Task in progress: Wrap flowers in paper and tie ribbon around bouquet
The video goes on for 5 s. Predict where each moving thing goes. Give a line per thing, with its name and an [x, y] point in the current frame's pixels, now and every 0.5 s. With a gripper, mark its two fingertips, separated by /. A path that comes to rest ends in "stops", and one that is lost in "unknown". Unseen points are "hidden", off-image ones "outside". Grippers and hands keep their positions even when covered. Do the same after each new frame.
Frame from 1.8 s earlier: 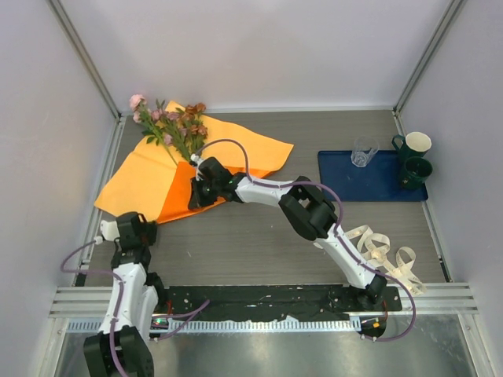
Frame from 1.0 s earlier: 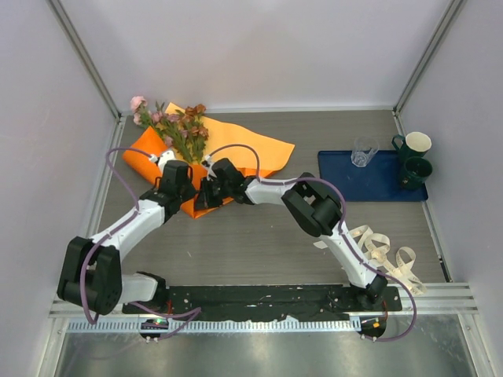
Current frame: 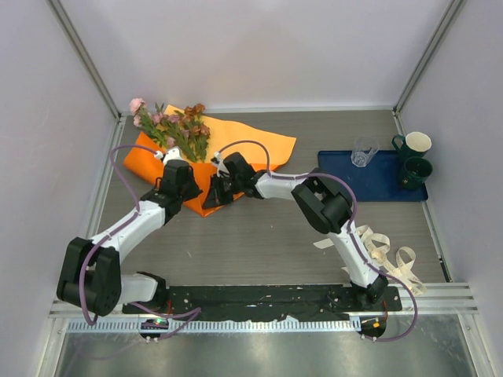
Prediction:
orange wrapping paper: [207, 157] [212, 156] [215, 155] [218, 155] stops
robot's left gripper: [197, 186]/[197, 186] [212, 182]/[212, 182] [221, 186]/[221, 186] [223, 186]/[223, 186] [234, 185]/[234, 185] [236, 187]/[236, 187] [237, 188]/[237, 188] [238, 188]/[239, 188] [239, 188]/[243, 187] [238, 193]/[243, 191] [218, 190]/[218, 190]
robot's right gripper: [204, 208]/[204, 208] [209, 211]/[209, 211] [215, 210]/[215, 210] [222, 206]/[222, 206] [224, 207]/[224, 207] [233, 199]/[233, 199] [247, 188]/[249, 188] [234, 179]/[245, 183] [234, 178]/[242, 181] [239, 183]/[239, 183] [239, 182]/[239, 182]

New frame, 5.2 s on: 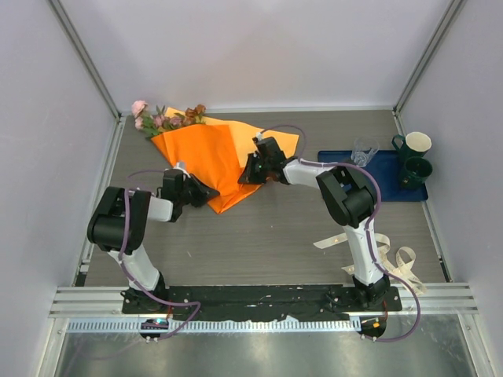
robot's left gripper: [218, 192]/[218, 192] [217, 192]/[217, 192] [217, 193]/[217, 192] [214, 192]/[214, 191] [204, 197]/[204, 197] [192, 187]/[192, 187] [176, 176]/[176, 176] [177, 181]/[177, 181] [183, 173]/[183, 173] [169, 165]/[169, 165] [164, 155]/[164, 155]
robot's right gripper: [239, 182]/[240, 182] [230, 180]/[232, 180] [221, 200]/[221, 200] stops

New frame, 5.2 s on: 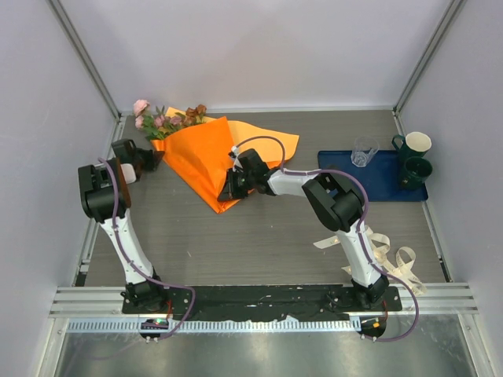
orange wrapping paper: [221, 155] [221, 155] [221, 155] [222, 156] [222, 157] [222, 157] [222, 157] [222, 157] [223, 157] [214, 164] [207, 170]
pink and brown flower bunch: [176, 132] [176, 132] [176, 132] [176, 133] [177, 134] [177, 134] [177, 134] [177, 134] [177, 134] [179, 137] [182, 141]
robot's left gripper: [162, 153]/[162, 153] [149, 149]/[149, 149] [149, 155]/[149, 155] [217, 180]/[218, 178] [217, 195]/[219, 193] [236, 188]/[241, 186] [241, 182]/[245, 181] [242, 183]/[244, 181] [242, 183]/[243, 182] [244, 185]/[245, 184] [242, 197]/[243, 196]
robot's right gripper: [220, 200]/[220, 200] [219, 200]/[219, 200] [219, 200]/[219, 200] [223, 199]/[224, 199] [236, 199]/[237, 199] [271, 179]/[285, 183] [275, 171]/[286, 178] [278, 167]/[285, 172] [275, 169]/[276, 170] [242, 166]/[242, 166] [235, 182]/[235, 182]

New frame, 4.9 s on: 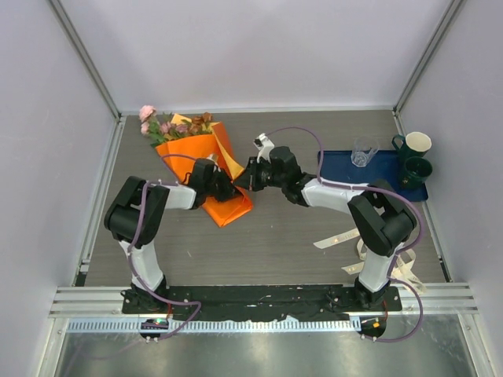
orange wrapping paper: [207, 169] [207, 174] [203, 177] [202, 178] [201, 179] [200, 180] [197, 179] stops
robot's left gripper: [242, 195]/[243, 194] [238, 204]/[240, 203] [228, 206]/[232, 203] [200, 192]/[202, 189] [204, 197]/[206, 196] [194, 197]/[199, 191] [171, 181]/[178, 171] [186, 177]/[190, 169] [191, 176]/[194, 172] [193, 204]/[194, 202] [193, 209]/[193, 209]
robot's right gripper: [235, 182]/[235, 182] [233, 182]/[233, 182] [224, 188]/[224, 188] [219, 191]/[219, 191] [202, 197]/[202, 197] [203, 205]/[203, 205] [200, 208]/[200, 208] [196, 210]/[198, 210] [190, 211]/[196, 210] [195, 214]/[195, 214] [200, 215]/[202, 215]

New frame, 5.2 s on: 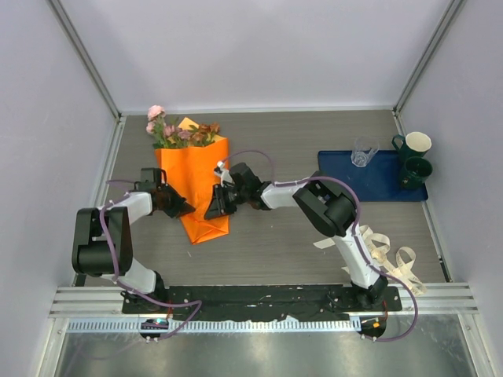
robot's left gripper: [193, 209]/[193, 209] [203, 201]/[204, 200] [202, 212]/[202, 212] [202, 213]/[202, 213] [203, 213]/[203, 213] [203, 213]/[203, 213] [203, 213]/[203, 213] [204, 217]/[204, 216] [196, 203]/[200, 198] [190, 218]/[190, 218] [187, 221]/[187, 221]
robot's right gripper: [205, 218]/[207, 218] [209, 220]/[209, 220] [219, 212]/[219, 212] [225, 188]/[225, 189] [225, 170]/[226, 170] [229, 154]/[229, 154] [232, 140]/[232, 140] [253, 146]/[258, 148] [213, 212]/[213, 212] [206, 219]/[206, 219] [215, 231]/[215, 231]

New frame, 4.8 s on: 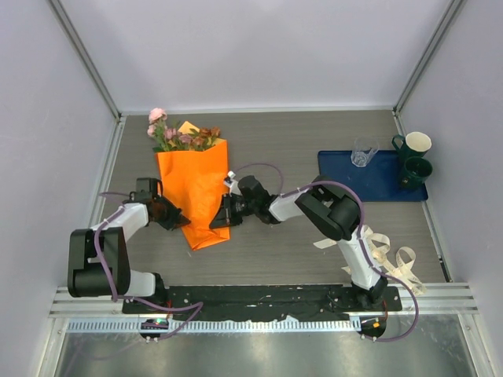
orange wrapping paper: [196, 185] [196, 185] [196, 185] [196, 185] [197, 184] [206, 175] [227, 153] [236, 141] stops
pink and brown flower bunch: [184, 150] [184, 150] [184, 150] [184, 150] [184, 150] [186, 145] [191, 134] [196, 129] stops
cream ribbon: [378, 257] [378, 257] [378, 257] [378, 257] [378, 257] [378, 257] [378, 257] [378, 257] [378, 258] [365, 254] [317, 246]
robot's left gripper: [188, 221]/[188, 221] [187, 221]/[187, 221] [187, 220]/[187, 220] [165, 213]/[180, 193] [175, 220]/[185, 202] [196, 208]/[198, 203] [233, 177]/[234, 176] [250, 162]/[254, 151] [245, 193]/[255, 176] [200, 186]/[220, 181] [123, 195]/[147, 188]
robot's right gripper: [211, 227]/[211, 227] [223, 235]/[223, 235] [240, 233]/[241, 234] [249, 232]/[251, 232] [252, 230]/[254, 230] [257, 222]/[259, 222] [285, 202]/[288, 202] [317, 221]/[330, 228] [332, 236]/[351, 249] [328, 233]/[328, 233] [156, 205]/[173, 209]

